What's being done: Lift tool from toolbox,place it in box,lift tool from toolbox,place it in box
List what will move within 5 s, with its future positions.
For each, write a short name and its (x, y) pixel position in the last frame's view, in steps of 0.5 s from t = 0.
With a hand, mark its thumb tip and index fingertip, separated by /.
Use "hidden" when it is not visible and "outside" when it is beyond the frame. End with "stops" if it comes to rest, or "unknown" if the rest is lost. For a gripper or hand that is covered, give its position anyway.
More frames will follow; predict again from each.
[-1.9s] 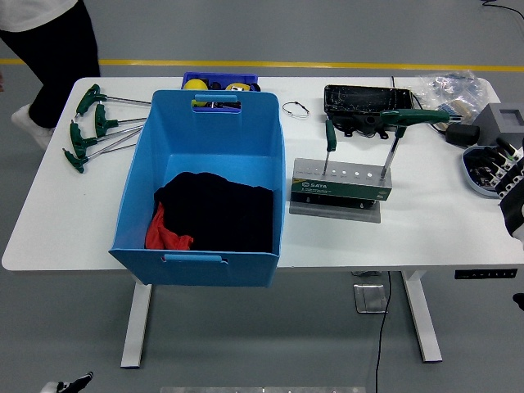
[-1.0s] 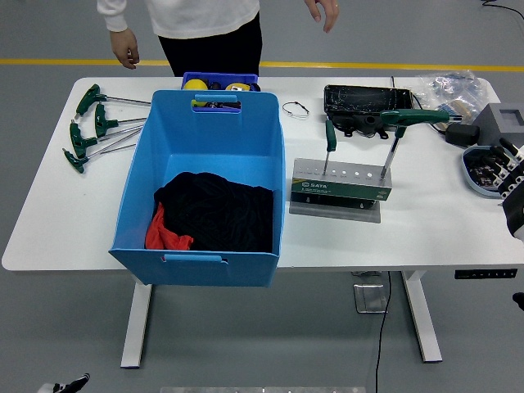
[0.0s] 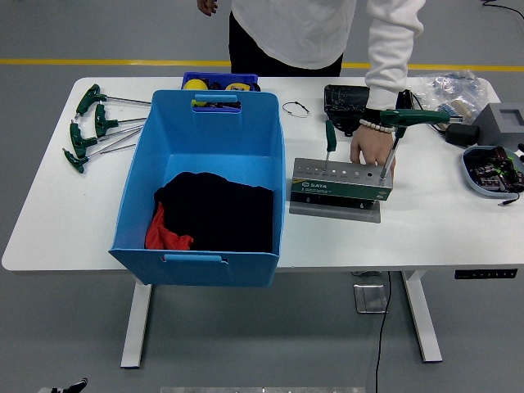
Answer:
right robot hand: (519, 146)/(522, 133) (478, 97)/(508, 59) (420, 123)/(438, 60) (385, 137)/(394, 76) (373, 137)/(385, 99) (372, 135)/(396, 109) (369, 136)/(399, 110) (371, 137)/(400, 111) (368, 137)/(400, 111) (374, 137)/(403, 110) (382, 133)/(409, 105)
left robot hand: (86, 380)/(79, 391) (88, 378)/(81, 391) (90, 377)/(82, 391) (92, 374)/(83, 391) stops

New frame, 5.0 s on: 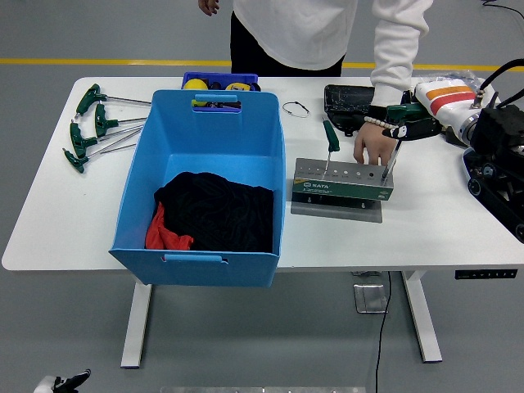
large green T-handle hex key: (410, 128) (410, 110) (413, 78) (401, 29) (322, 47) (227, 93) (215, 159) (217, 186) (229, 213) (245, 228) (245, 228)
right robot hand: (382, 133)/(409, 105) (383, 111)/(410, 85) (385, 79)/(415, 52) (374, 23)/(405, 2) (290, 48)/(319, 16) (201, 94)/(221, 61) (199, 159)/(202, 133) (191, 162)/(180, 133) (198, 160)/(171, 119) (244, 138)/(224, 87) (304, 111)/(315, 76)
left robot hand: (89, 371)/(79, 391) (86, 374)/(77, 391) stops
human hand on the right: (360, 164)/(372, 173) (357, 161)/(370, 171) (325, 116)/(334, 116) (320, 142)/(322, 163) (306, 156)/(319, 167) (312, 159)/(321, 170) stops

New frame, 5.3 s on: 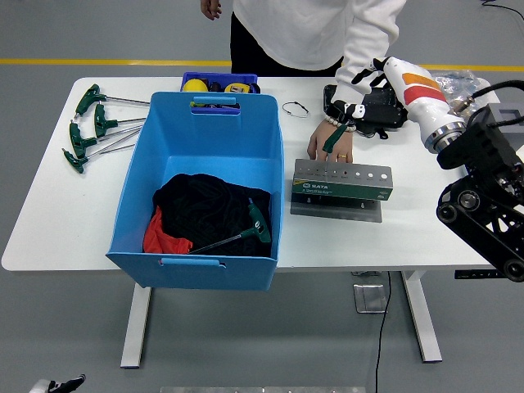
right robot hand: (330, 105)/(353, 82) (346, 113)/(362, 105) (363, 129)/(359, 158) (360, 140)/(354, 163) (353, 134)/(345, 158) (347, 131)/(336, 151) (344, 129)/(331, 148) (335, 124)/(327, 148) (337, 114)/(329, 140) (341, 105)/(327, 131) (344, 105)/(326, 132)
left robot hand: (84, 376)/(76, 391) (84, 375)/(76, 391) (84, 377)/(76, 391) (86, 379)/(78, 391) (88, 377)/(80, 391) (91, 374)/(82, 391) (94, 370)/(83, 391) (96, 365)/(85, 386) (98, 359)/(87, 379) stops

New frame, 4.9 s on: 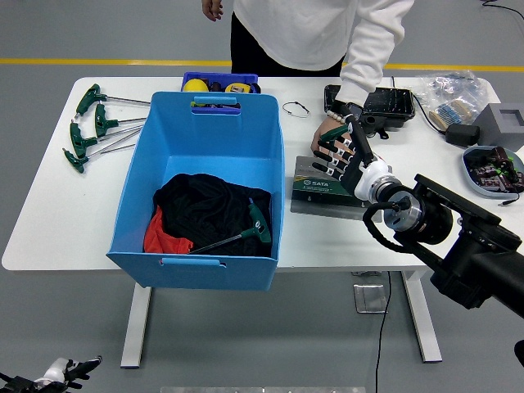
small green T-handle hex key: (333, 142) (334, 135) (331, 103) (308, 62) (230, 106) (189, 213) (174, 233) stops
right robot hand: (343, 107)/(327, 133) (346, 97)/(325, 125) (350, 58)/(323, 88) (324, 14)/(296, 45) (225, 74)/(221, 92) (192, 189)/(206, 174) (195, 205)/(201, 165) (242, 186)/(235, 132) (321, 164)/(318, 109) (403, 175)/(412, 122) (440, 200)/(453, 158)
left robot hand: (101, 358)/(89, 377) (101, 364)/(88, 384) (99, 370)/(87, 390) (96, 374)/(86, 391) (95, 373)/(83, 391) (92, 371)/(80, 391) (88, 374)/(78, 391) (87, 379)/(78, 391) (88, 383)/(79, 391) (88, 386)/(79, 391) outside
human hand on the left: (221, 12)/(215, 21) (220, 15)/(215, 24) (218, 10)/(213, 18) (185, 2)/(179, 7) outside (11, 31)/(5, 38) outside outside outside outside outside
human hand on the right: (314, 154)/(323, 165) (321, 146)/(329, 157) (299, 99)/(303, 116) (237, 32)/(241, 40) (197, 23)/(206, 34) outside outside outside outside outside outside

